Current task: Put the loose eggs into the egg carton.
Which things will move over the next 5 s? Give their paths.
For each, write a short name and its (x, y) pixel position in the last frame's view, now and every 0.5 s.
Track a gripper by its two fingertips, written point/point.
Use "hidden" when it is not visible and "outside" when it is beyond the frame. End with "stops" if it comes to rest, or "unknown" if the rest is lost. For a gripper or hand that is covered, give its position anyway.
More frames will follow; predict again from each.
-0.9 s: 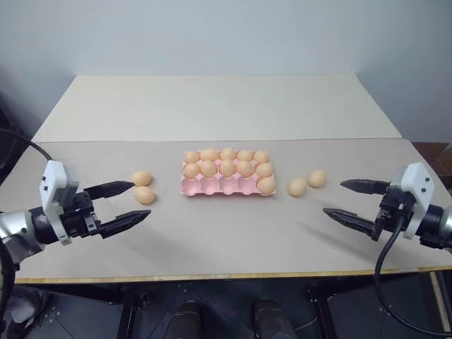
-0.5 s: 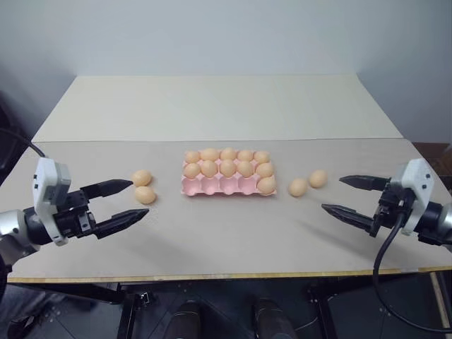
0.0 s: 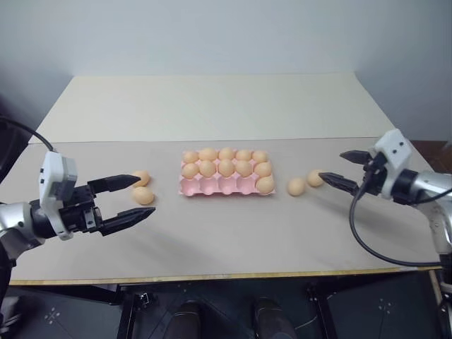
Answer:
light brown egg: (316, 178) (317, 177) (279, 174) (249, 171) (244, 182) (243, 183) stops
light brown egg: (296, 186) (296, 186) hidden hidden (295, 186) (293, 186) (284, 176) (273, 165) (245, 162) (227, 178) (222, 182)
left gripper: (141, 178)/(156, 208) (143, 184)/(157, 214) (143, 180)/(157, 210) (143, 177)/(157, 208) (138, 182)/(153, 213) (118, 191)/(134, 220) (119, 191)/(135, 219) (125, 188)/(141, 217) (128, 186)/(144, 216) (126, 186)/(142, 216) (115, 183)/(134, 208)
right gripper: (339, 155)/(318, 174) (326, 164)/(304, 175) (286, 163)/(265, 176) (254, 162)/(234, 176) (275, 144)/(251, 164) (322, 175)/(303, 199) (309, 169)/(292, 192) (280, 155)/(266, 174) (245, 146)/(230, 163) (247, 137)/(227, 158) (297, 156)/(277, 181)

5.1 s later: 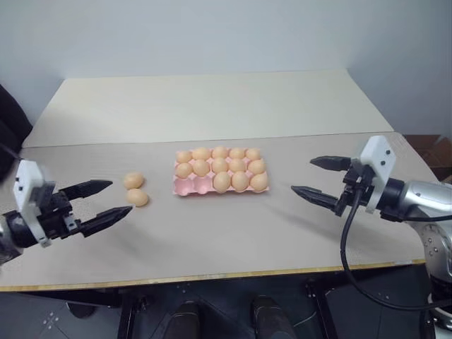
light brown egg: (239, 182) (248, 182) stops
light brown egg: (222, 182) (230, 182) stops
light brown egg: (137, 197) (145, 194) (146, 194) (143, 180) (182, 176) (210, 183) stops
light brown egg: (133, 181) (143, 177) (144, 177) (145, 177) (144, 177) (143, 177) (143, 177) (143, 177) (143, 177) (151, 177) (179, 181)
left gripper: (113, 182)/(133, 206) (133, 179)/(164, 178) (134, 186)/(157, 186) (135, 171)/(157, 170) (177, 165)/(197, 169) (205, 162)/(231, 173) (119, 145)/(145, 165) (100, 170)/(126, 190) (134, 165)/(158, 174) (149, 167)/(167, 176) (181, 166)/(199, 182)
right gripper: (309, 161)/(290, 187) (310, 159)/(291, 185) (314, 155)/(292, 182) (317, 149)/(293, 173) (319, 148)/(294, 170) (321, 145)/(295, 167) (323, 150)/(298, 172) (322, 155)/(299, 178) (320, 149)/(297, 172) (327, 146)/(302, 169) (328, 148)/(302, 169)

